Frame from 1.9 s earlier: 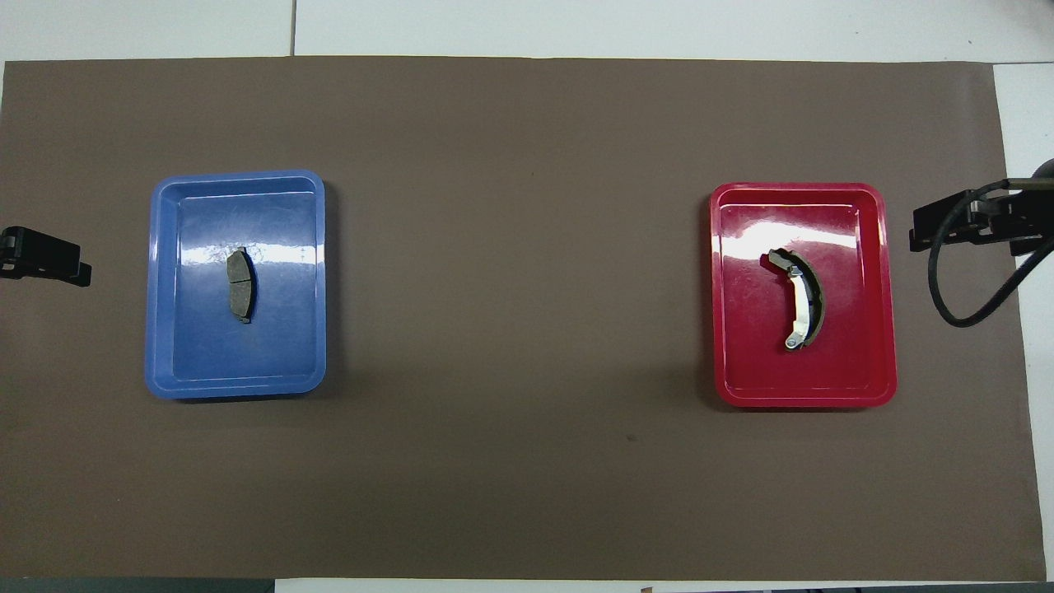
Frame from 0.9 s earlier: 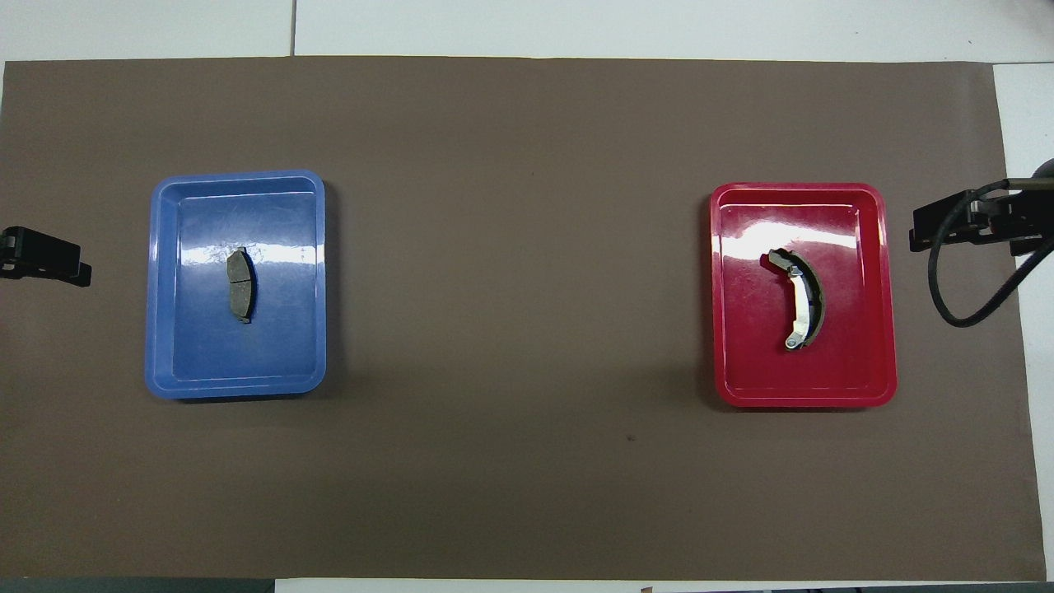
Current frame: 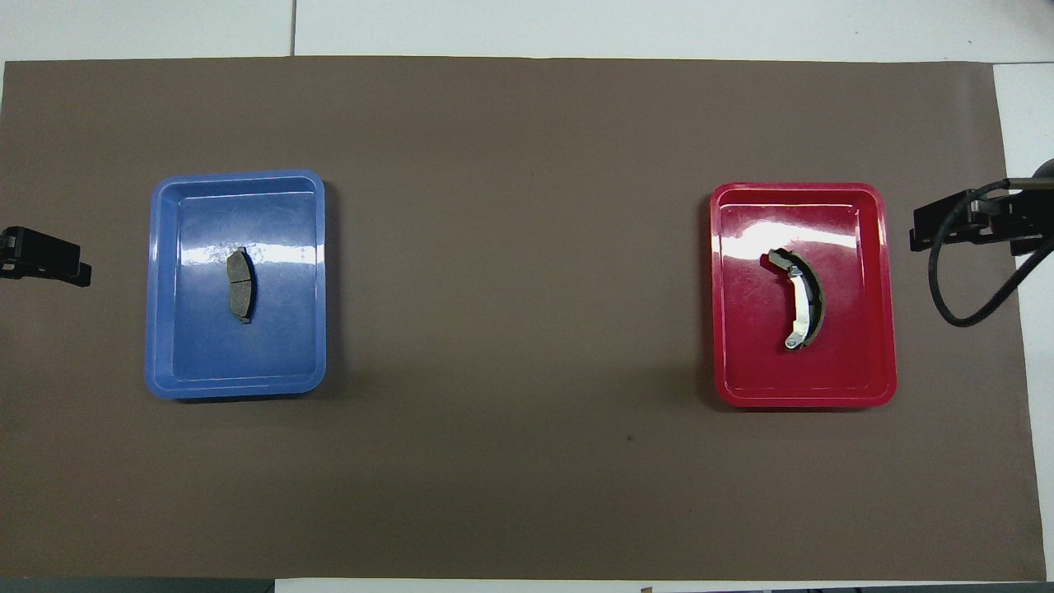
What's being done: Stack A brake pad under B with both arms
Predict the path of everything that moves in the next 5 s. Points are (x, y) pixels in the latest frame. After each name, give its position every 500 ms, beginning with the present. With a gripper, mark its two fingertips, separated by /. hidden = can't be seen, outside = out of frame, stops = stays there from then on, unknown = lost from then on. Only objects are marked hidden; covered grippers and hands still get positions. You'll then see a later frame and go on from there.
small grey brake pad: (240, 285) (240, 285) (240, 285) (240, 285) (240, 285) (240, 285) (240, 285) (240, 285) (245, 284) (332, 267) (465, 283)
robot's left gripper: (72, 273)/outside (72, 273)/outside (78, 274)/outside (131, 266)/(50, 269) (181, 259)/(109, 262) (222, 268)/(159, 270) (260, 282)/(203, 285) (258, 279)/(220, 282) (249, 278)/(224, 280) (342, 257)/(316, 259) (469, 273)/(444, 274)
robot's right gripper: (1015, 242)/(919, 239) (1016, 236)/(920, 233) (1016, 236)/(920, 232) (1015, 236)/(920, 233) (1015, 236)/(919, 233) (989, 242)/(899, 240) (921, 248)/(845, 249) (850, 279)/(789, 284) (846, 296)/(789, 302) (836, 302)/(784, 308) (819, 299)/(793, 302)

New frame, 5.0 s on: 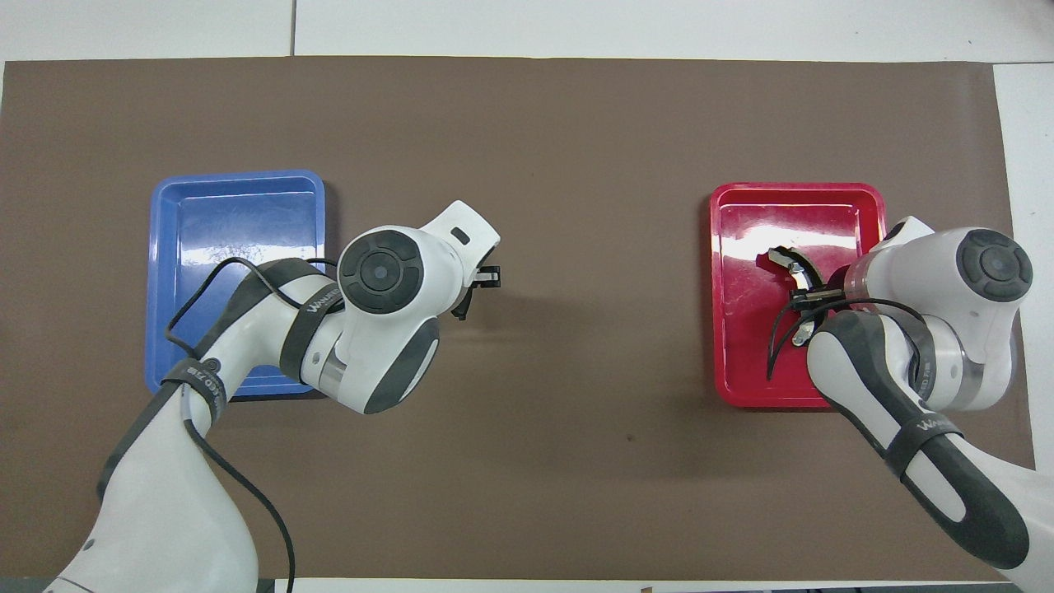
small grey brake pad: (466, 283) (516, 290) stops
curved silver and black brake shoe: (800, 295) (779, 279) (712, 274) (626, 277) (553, 282) (532, 282) (524, 286) stops
robot's left gripper: (469, 273)/(445, 274) (524, 283)/(501, 285) (531, 265)/(474, 270) (380, 242)/(314, 250) (214, 222)/(142, 237) (102, 230)/(11, 244) (69, 261)/outside stops
robot's right gripper: (820, 299)/(793, 302) (810, 282)/(781, 283) (736, 281)/(706, 281) (665, 289)/(636, 288) (559, 301)/(532, 297) (553, 297)/(526, 291) (543, 302)/(517, 298) stops

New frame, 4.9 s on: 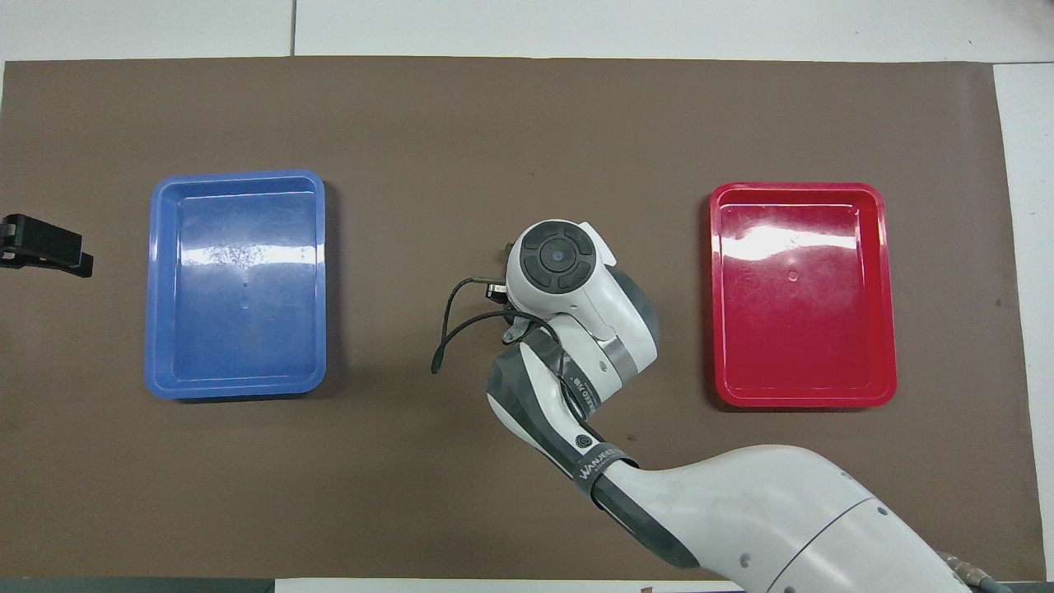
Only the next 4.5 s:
robot's right gripper: (546, 304)/(521, 300) (553, 303)/(506, 294) (580, 279)/(521, 267) (748, 212)/(678, 199) (882, 233)/(798, 211) (1030, 261)/(929, 241) (1052, 265)/(952, 250) (1042, 276)/(944, 260) (1039, 272)/(939, 258) (1039, 267)/(940, 258)

